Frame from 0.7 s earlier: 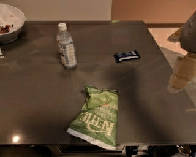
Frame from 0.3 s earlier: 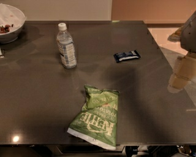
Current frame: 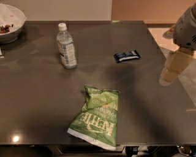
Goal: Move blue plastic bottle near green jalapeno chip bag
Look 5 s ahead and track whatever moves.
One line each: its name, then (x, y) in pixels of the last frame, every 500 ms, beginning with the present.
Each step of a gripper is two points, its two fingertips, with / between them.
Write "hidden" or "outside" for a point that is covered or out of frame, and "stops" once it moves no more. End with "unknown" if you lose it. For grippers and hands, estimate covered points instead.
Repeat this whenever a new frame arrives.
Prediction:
clear plastic bottle with blue label: (67, 48) (67, 48) (67, 48) (67, 48) (67, 48) (67, 48) (67, 48) (67, 48) (68, 48) (72, 48) (81, 49)
robot gripper: (164, 82)/(164, 36) (145, 69)/(151, 29) (126, 59)/(135, 24) (108, 51)/(119, 18) (92, 50)/(104, 18) (78, 52)/(90, 20) (63, 54)/(75, 23) (58, 52)/(69, 26) (59, 49)/(66, 33) (64, 47)/(69, 36) (74, 49)/(78, 37)

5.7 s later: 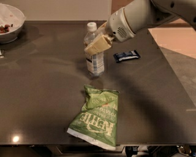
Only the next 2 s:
clear plastic bottle with blue label: (94, 51) (94, 57) (93, 62) (92, 66) (91, 68)
robot gripper: (87, 51)/(90, 38) (87, 58)/(90, 43) (86, 64)/(90, 48) (86, 69)/(90, 52) (85, 71)/(89, 53)

